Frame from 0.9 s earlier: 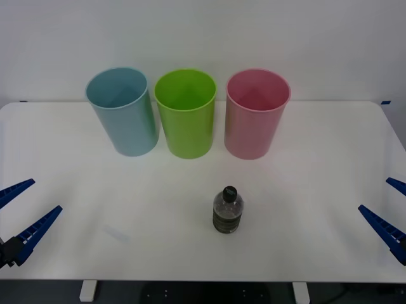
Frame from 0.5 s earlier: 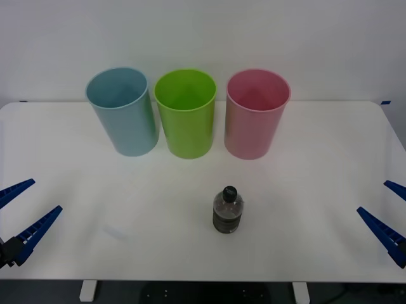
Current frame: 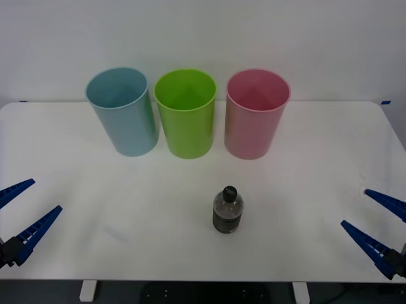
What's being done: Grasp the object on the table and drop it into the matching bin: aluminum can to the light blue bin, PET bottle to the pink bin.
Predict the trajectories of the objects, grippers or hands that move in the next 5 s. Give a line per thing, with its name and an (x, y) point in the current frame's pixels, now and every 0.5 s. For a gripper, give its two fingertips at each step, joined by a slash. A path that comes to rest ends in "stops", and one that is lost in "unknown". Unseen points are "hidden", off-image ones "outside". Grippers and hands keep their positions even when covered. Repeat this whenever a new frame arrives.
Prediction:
PET bottle with black cap: (228, 211) (228, 211) (228, 211) (228, 211) (228, 211) (228, 211) (228, 211) (228, 211) (228, 209) (233, 204) (244, 184)
robot's right gripper: (348, 220)/(369, 192) (319, 230)/(338, 195) (292, 230)/(309, 194) (267, 230)/(283, 195) (249, 232)/(265, 197) (232, 230)/(249, 196) (217, 226)/(235, 193) (208, 225)/(227, 192) (213, 215)/(220, 202) (220, 205)/(224, 198) (229, 185)/(233, 178)

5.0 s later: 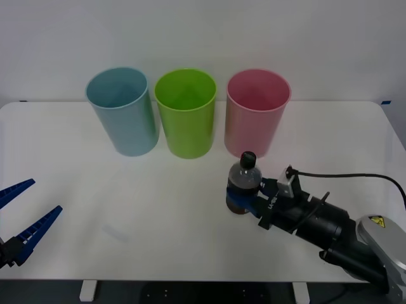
PET bottle with black cap: (244, 184) (263, 156) (281, 115) (290, 72) (286, 49) (276, 45) (269, 42) hidden hidden hidden hidden
robot's right gripper: (229, 185)/(233, 178) (246, 157)/(251, 151) (262, 118)/(267, 113) (270, 72)/(277, 67) (268, 50)/(274, 46) (256, 44)/(263, 40) (250, 45)/(264, 38) (241, 50)/(272, 34) (248, 63)/(279, 44) (259, 99)/(288, 71) (274, 137)/(299, 104)

